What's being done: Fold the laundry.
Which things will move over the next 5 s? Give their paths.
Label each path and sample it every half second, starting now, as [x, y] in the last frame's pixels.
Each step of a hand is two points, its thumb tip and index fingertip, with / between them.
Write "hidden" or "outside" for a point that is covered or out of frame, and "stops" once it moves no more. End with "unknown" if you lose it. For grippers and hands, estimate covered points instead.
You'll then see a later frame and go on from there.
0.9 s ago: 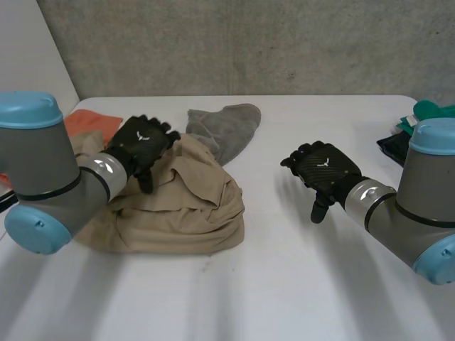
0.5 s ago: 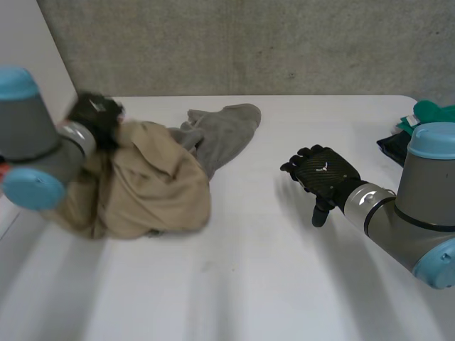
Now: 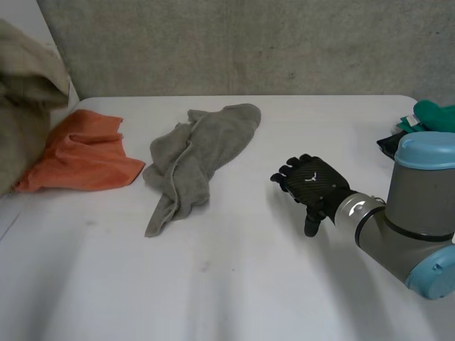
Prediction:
tan garment: [18, 103] [50, 128] [54, 133] [57, 138] [60, 142] stops
gray towel: [200, 158] [200, 158] [181, 156] [163, 154] [158, 157] [206, 177] [254, 197] [279, 212] [288, 224] [296, 215] [311, 183]
left robot hand: outside [142, 158]/[158, 94] [144, 130]/[159, 85] [146, 102]/[160, 76] [147, 89]/[161, 74] [146, 134]/[161, 101] [145, 179]/[161, 128] [139, 201]/[153, 147] [129, 209]/[139, 161] [134, 210]/[142, 158] [169, 210]/[174, 197]
right robot hand: [309, 235]/[271, 179] [313, 234]/[274, 178] [278, 219]/[248, 169] [244, 204]/[222, 160] [230, 194]/[213, 154] [298, 206]/[270, 158] [367, 218]/[327, 162] [367, 228]/[333, 177] [321, 237]/[306, 199] [339, 175]/[333, 163] [382, 124]/[382, 110]

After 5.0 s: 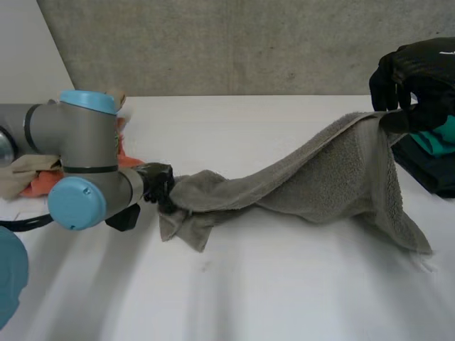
gray towel: [311, 183] [270, 75] [253, 134] [243, 167] [242, 174] [242, 208] [236, 197] [234, 192] [266, 242] [262, 75] [238, 74]
left robot hand: [169, 210]/[174, 197] outside outside [134, 201]/[141, 188] [116, 222]/[130, 207] [84, 280]/[119, 260] [97, 220]/[118, 203] [102, 206]/[118, 189] [90, 302]/[122, 279] outside [92, 65]/[100, 48]
right robot hand: [382, 124]/[382, 110] outside outside [361, 199]/[358, 190] [384, 209]/[380, 203] [431, 269]/[424, 270] [387, 256]/[378, 243] [372, 239]/[360, 219] [451, 302]/[417, 277] outside [397, 96]/[387, 85]

